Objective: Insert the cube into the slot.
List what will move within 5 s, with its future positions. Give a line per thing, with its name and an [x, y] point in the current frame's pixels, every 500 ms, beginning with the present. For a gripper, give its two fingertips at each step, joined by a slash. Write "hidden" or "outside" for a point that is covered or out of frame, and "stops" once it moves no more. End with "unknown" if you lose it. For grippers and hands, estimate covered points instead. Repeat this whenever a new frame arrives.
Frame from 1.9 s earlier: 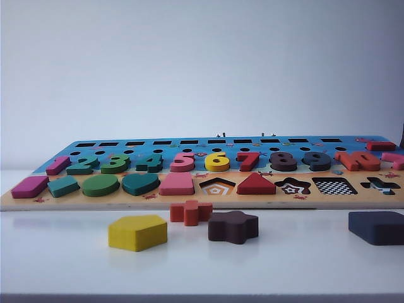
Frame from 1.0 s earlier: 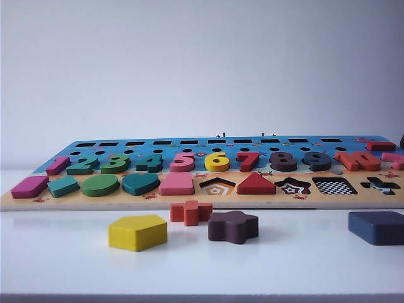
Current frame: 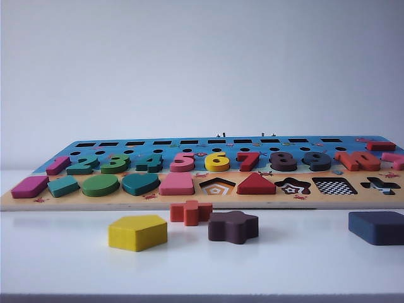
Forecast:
dark blue square block: [381, 227] [381, 227] [381, 227] [381, 227] [381, 227] [381, 227] [381, 227] [379, 228] [380, 228] [369, 212] [335, 165]
robot's right gripper: outside outside [286, 125]/[353, 146] [329, 169]/[400, 180] [316, 172]/outside [318, 209]/outside [316, 226]/outside [336, 238]/[403, 244] [356, 241]/[400, 243] [343, 224]/[387, 227] [309, 163]/[342, 164]

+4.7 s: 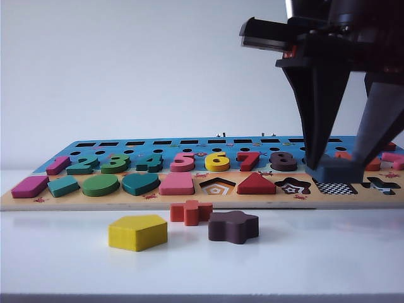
dark blue square block: [335, 170] [336, 161] [336, 154] [332, 171] [331, 177] [331, 178] [332, 178] [339, 178] [333, 175] stops
robot's right gripper: [310, 180]/[348, 184] [319, 164]/[351, 165] [317, 162]/[348, 164] [313, 183]/[343, 184] [312, 188]/[342, 189] [314, 188]/[344, 189] [315, 189]/[345, 189] [321, 188]/[351, 188] [314, 185]/[344, 185] [317, 187]/[347, 187] [313, 185]/[342, 186]

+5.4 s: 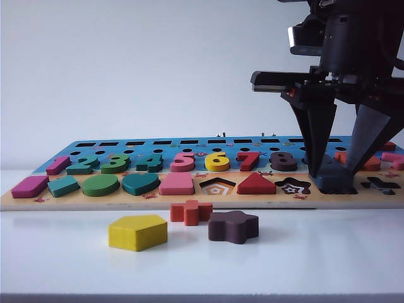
robot's right gripper: [313, 186]/[343, 187] [319, 188]/[349, 188] [313, 186]/[343, 187] [314, 186]/[344, 187] [316, 187]/[346, 188] [316, 187]/[346, 188] [315, 187]/[347, 188] [308, 187]/[354, 188] [298, 140]/[344, 145] outside outside

